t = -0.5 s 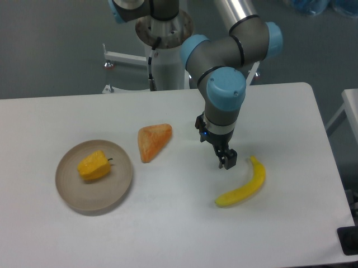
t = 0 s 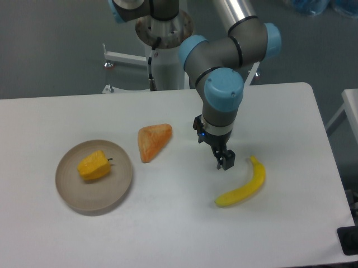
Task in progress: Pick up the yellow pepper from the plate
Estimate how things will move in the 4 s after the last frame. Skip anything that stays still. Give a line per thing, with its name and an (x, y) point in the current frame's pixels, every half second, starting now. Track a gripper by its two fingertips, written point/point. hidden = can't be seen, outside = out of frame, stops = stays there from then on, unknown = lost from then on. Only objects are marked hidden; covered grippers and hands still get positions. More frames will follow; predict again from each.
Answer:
yellow pepper: (95, 166) (95, 166) (95, 166) (95, 166) (98, 164) (102, 162) (114, 157) (151, 146) (192, 140)
gripper: (222, 166)/(205, 143) (176, 170)/(160, 146) (125, 167)/(108, 145) (98, 169)/(83, 148) (102, 177)/(88, 156) (98, 172)/(94, 166) (119, 161)/(113, 154) (162, 148)/(153, 141) (200, 142)/(192, 135)

